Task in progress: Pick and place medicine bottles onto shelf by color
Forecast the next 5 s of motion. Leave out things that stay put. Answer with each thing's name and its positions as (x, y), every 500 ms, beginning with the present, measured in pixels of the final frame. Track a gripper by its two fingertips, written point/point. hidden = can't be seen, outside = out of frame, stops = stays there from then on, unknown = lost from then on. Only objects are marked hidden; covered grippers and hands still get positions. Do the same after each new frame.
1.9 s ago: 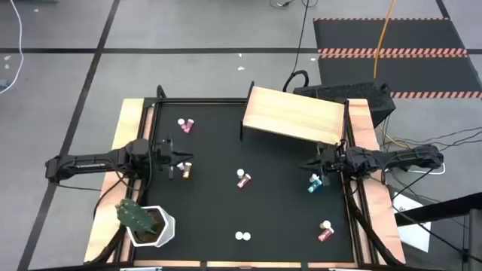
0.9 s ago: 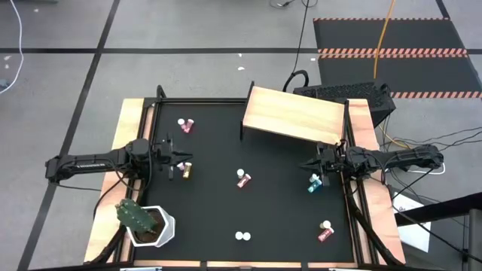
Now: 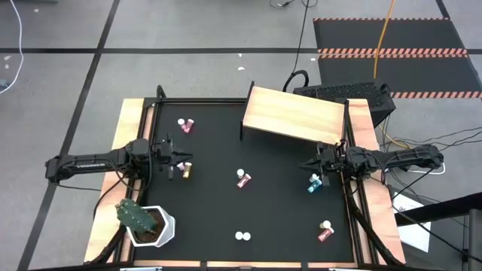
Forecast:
white medicine bottle: (240, 174) (240, 174) (240, 174) (240, 174) (240, 174) (240, 174) (240, 174) (240, 174) (240, 174) (241, 166) (250, 136)
robot's left gripper: (194, 156)/(194, 158) (194, 156)/(194, 158) (194, 156)/(194, 158) (187, 141)/(187, 143) (190, 129)/(191, 130) (226, 150)/(227, 156) (238, 164)/(240, 175) (242, 168)/(243, 179) (242, 169)/(242, 176) (243, 166)/(243, 172) (250, 122)/(252, 128)
robot's right gripper: (298, 167)/(298, 167) (299, 157)/(299, 157) (300, 149)/(300, 149) (290, 155)/(290, 155) (290, 145)/(290, 145) (297, 153)/(297, 153) (288, 171)/(288, 167) (279, 174)/(280, 166) (278, 172)/(279, 164) (278, 170)/(279, 162) (289, 160)/(290, 152)

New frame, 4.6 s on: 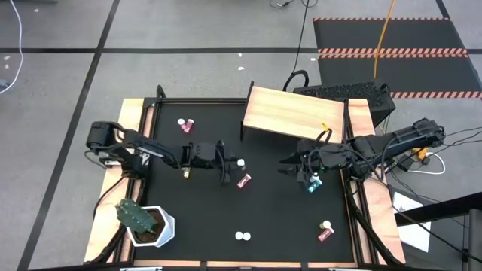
white medicine bottle: (241, 164) (252, 129) (264, 94) (266, 87) stops
robot's left gripper: (243, 160)/(243, 166) (252, 109)/(254, 114) (265, 84)/(268, 88) (265, 88)/(268, 92) (267, 85)/(269, 90) (267, 86)/(269, 90) (264, 81)/(270, 91) (227, 100)/(233, 113) (186, 141)/(194, 147) (173, 157)/(183, 161) (173, 161)/(181, 165)
robot's right gripper: (279, 169)/(281, 161) (290, 156)/(291, 148) (289, 132)/(293, 126) (291, 121)/(295, 116) (289, 121)/(294, 116) (288, 121)/(293, 117) (288, 121)/(293, 117) (288, 116)/(293, 111) stops

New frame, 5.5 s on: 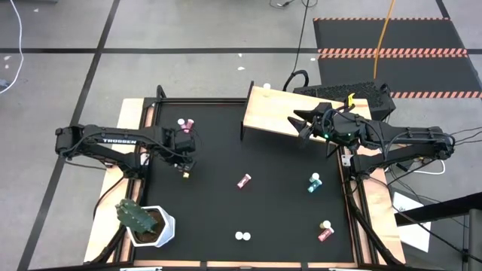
purple medicine bottle: (181, 166) (182, 166) (183, 166) (186, 166) (200, 155) (223, 132) (242, 117) (249, 127) (256, 140) (258, 141) (268, 135)
yellow medicine bottle: (187, 170) (187, 170) (187, 171) (190, 171) (195, 172) stops
robot's left gripper: (175, 163)/(181, 167) (174, 163)/(181, 167) (173, 163)/(179, 168) (174, 164)/(178, 167) (191, 153)/(195, 156) (222, 119)/(225, 124) (239, 112)/(241, 117) (243, 123)/(243, 129) (254, 136)/(251, 143) (255, 135)/(253, 142) (256, 119)/(256, 134)
robot's right gripper: (289, 117)/(294, 112) (289, 117)/(294, 112) (288, 117)/(294, 111) (288, 117)/(294, 111) (295, 113)/(300, 108) (297, 129)/(302, 125) (279, 135)/(283, 128) (262, 135)/(264, 126) (257, 147)/(258, 138) (258, 148)/(258, 144) (263, 133)/(263, 128)

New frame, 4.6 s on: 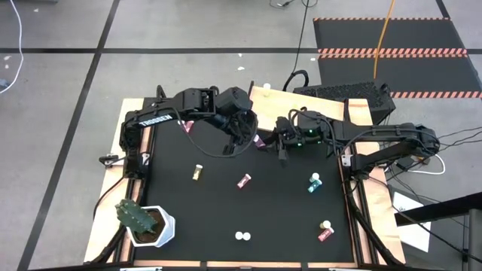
purple medicine bottle: (258, 141) (270, 133) (281, 125) (288, 121) (286, 121) (286, 119) (286, 115) (287, 106) (287, 98) (286, 93) (285, 92)
robot's left gripper: (256, 133)/(255, 140) (256, 111)/(257, 127) (277, 101)/(278, 117) (288, 103)/(289, 118) (289, 111)/(290, 125) (289, 113)/(290, 121) (288, 110)/(288, 116) (285, 96)/(286, 102) (290, 91)/(292, 96) (286, 86)/(288, 91) (288, 90)/(290, 95)
robot's right gripper: (258, 147)/(258, 143) (266, 128)/(267, 123) (280, 124)/(281, 119) (282, 124)/(283, 119) (281, 125)/(283, 120) (281, 125)/(282, 120) (282, 119)/(285, 114) (291, 120)/(297, 111) (307, 110)/(315, 102) (303, 113)/(312, 107) (302, 113)/(311, 107)

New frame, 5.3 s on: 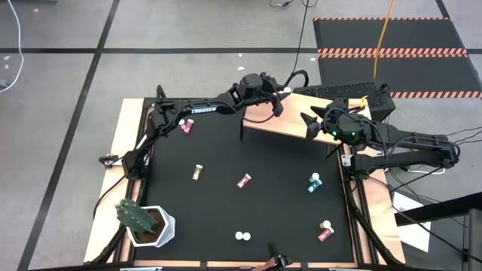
purple medicine bottle: (286, 92) (285, 94) (286, 94) (288, 97) (288, 109) (287, 117) hidden hidden hidden hidden (283, 108)
robot's left gripper: (288, 88)/(290, 93) (287, 91)/(289, 95) (289, 90)/(291, 95) (291, 94)/(293, 99) (289, 108)/(290, 113) (288, 112)/(289, 118) (287, 109)/(289, 114) (289, 109)/(291, 115) (290, 110)/(292, 116) (290, 103)/(292, 109) (286, 103)/(287, 109)
robot's right gripper: (302, 113)/(311, 107) (301, 113)/(311, 108) (301, 113)/(311, 108) (302, 112)/(312, 105) (292, 111)/(300, 104) (288, 109)/(297, 104) (283, 112)/(292, 108) (284, 112)/(291, 108) (304, 109)/(311, 105) (296, 121)/(300, 116) (286, 124)/(287, 115)

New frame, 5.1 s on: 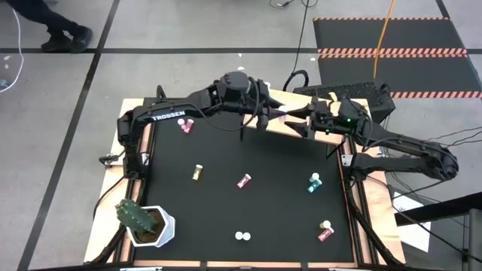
purple medicine bottle: (282, 113) (280, 120) (281, 123) (285, 123) (290, 124) (294, 124) (294, 125) (294, 121) (294, 115) (294, 109) (294, 106)
robot's left gripper: (285, 108)/(286, 114) (283, 112)/(285, 117) (284, 114)/(285, 119) (279, 108)/(281, 121) (294, 127)/(291, 140) (298, 131)/(296, 137) (297, 132)/(295, 137) (297, 128)/(296, 132) (294, 117)/(295, 123) (294, 111)/(295, 117) (293, 109)/(294, 114)
robot's right gripper: (285, 121)/(287, 112) (279, 128)/(279, 120) (279, 124)/(279, 121) (289, 118)/(288, 114) (294, 127)/(292, 123) (294, 128)/(291, 124) (293, 131)/(289, 126) (301, 121)/(296, 112) (302, 110)/(301, 98) (291, 112)/(291, 102) (294, 108)/(294, 100)

